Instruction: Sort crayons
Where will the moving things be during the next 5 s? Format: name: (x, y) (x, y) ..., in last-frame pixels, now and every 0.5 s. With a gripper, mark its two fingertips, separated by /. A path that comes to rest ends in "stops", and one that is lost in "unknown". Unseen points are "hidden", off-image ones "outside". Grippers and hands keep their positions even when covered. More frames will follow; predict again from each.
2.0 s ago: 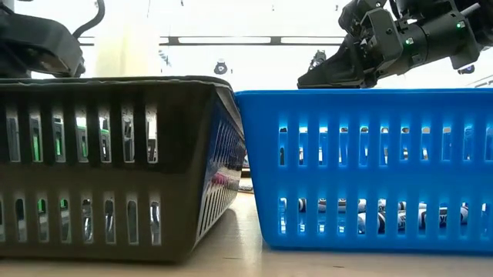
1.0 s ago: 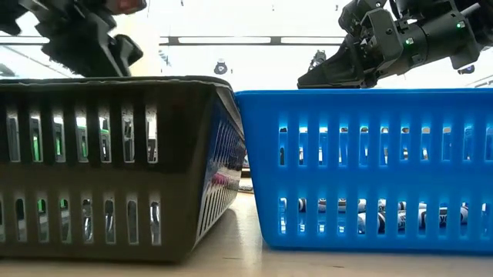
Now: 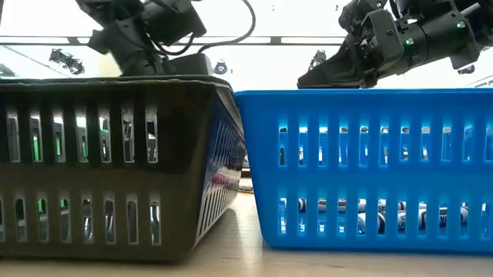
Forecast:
robot's left gripper: (201, 159)/(197, 161) (206, 184)/(200, 187) (195, 193)/(195, 193) (162, 145)/(161, 145) (89, 96)/(87, 95) (6, 144)/(1, 143) outside outside (47, 114)/(9, 100) (192, 128)/(180, 128) (230, 168)/(222, 171)
robot's right gripper: (299, 81)/(298, 85) (300, 83)/(299, 87) (299, 81)/(298, 85) (301, 95)/(302, 98) (314, 137)/(318, 138) (310, 132)/(314, 134) (310, 132)/(313, 134) (309, 131)/(313, 133) (309, 130)/(312, 132) (309, 129)/(312, 131) (307, 127)/(311, 129)

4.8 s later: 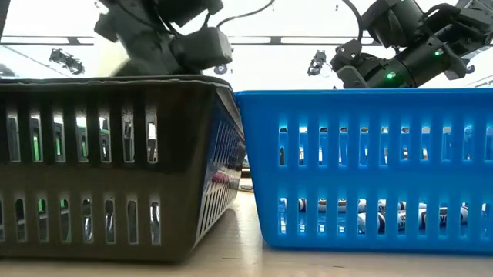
robot's left gripper: (219, 156)/(211, 159) (246, 167)/(239, 171) (242, 187)/(235, 191) (247, 182)/(238, 187) (258, 176)/(251, 180) (237, 189)/(230, 191) (223, 195)/(223, 195) (217, 158)/(216, 158) (203, 131)/(202, 130) (128, 85)/(126, 83) outside

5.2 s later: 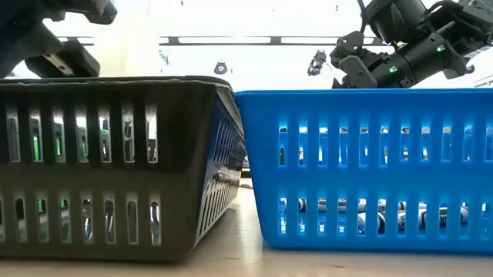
robot's left gripper: outside outside outside outside outside (91, 111)/(75, 105) (163, 95)/(160, 95) (213, 120)/(210, 126) (242, 155)/(238, 157) (256, 181)/(250, 188) (260, 179)/(254, 183)

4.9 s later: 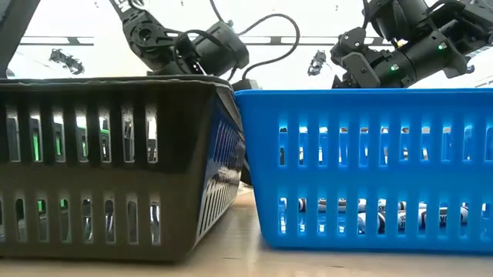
white marker with dark cap: (246, 186) hidden hidden hidden hidden (62, 78) hidden hidden hidden hidden hidden
robot's left gripper: (261, 178)/(255, 184) (251, 190)/(244, 191) (239, 196)/(238, 196) (206, 124)/(206, 124) (113, 54)/(111, 53) (66, 91)/(64, 90) (33, 125)/(31, 124) (28, 157)/(15, 156) (45, 130)/(21, 124) (138, 96)/(127, 93) (190, 134)/(186, 133)

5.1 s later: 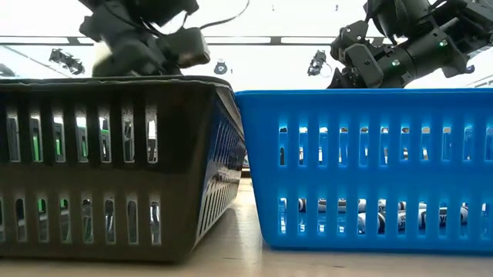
robot's left gripper: (199, 143)/(195, 143) (248, 159)/(245, 161) (264, 165)/(260, 167) (277, 181)/(273, 183) (269, 184)/(266, 185) (187, 155)/(182, 154) (88, 179)/(78, 178) (56, 177)/(44, 176) (31, 178)/(11, 178) (50, 178)/(15, 181) (33, 196)/(10, 199)
robot's right gripper: (301, 112)/(303, 115) (305, 119)/(306, 121) (307, 120)/(308, 123) (308, 120)/(308, 123) (307, 120)/(308, 122) (308, 121)/(309, 123) (307, 119)/(308, 121) (306, 117)/(307, 120) (307, 116)/(307, 119) (305, 113)/(306, 116) (306, 111)/(306, 115)

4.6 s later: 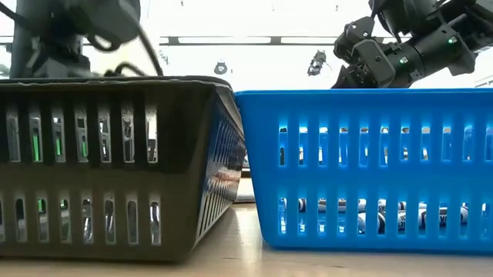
grey marker with clear cap: hidden hidden hidden hidden (20, 14) (25, 41) (8, 58) hidden hidden hidden hidden
robot's left gripper: (50, 185)/(16, 189) (28, 197)/(13, 199) (45, 175)/(44, 175) (68, 106)/(68, 106) (26, 26)/(25, 25) outside outside outside (171, 104)/(166, 105) (202, 114)/(198, 115) (179, 106)/(174, 106)
robot's right gripper: (305, 112)/(306, 116) (305, 111)/(306, 115) (305, 111)/(306, 114) (304, 108)/(305, 112) (303, 106)/(304, 110) (303, 106)/(304, 110) (303, 106)/(304, 110) (303, 106)/(304, 110) (313, 128)/(315, 130) (301, 159)/(305, 159) (296, 173)/(300, 172)

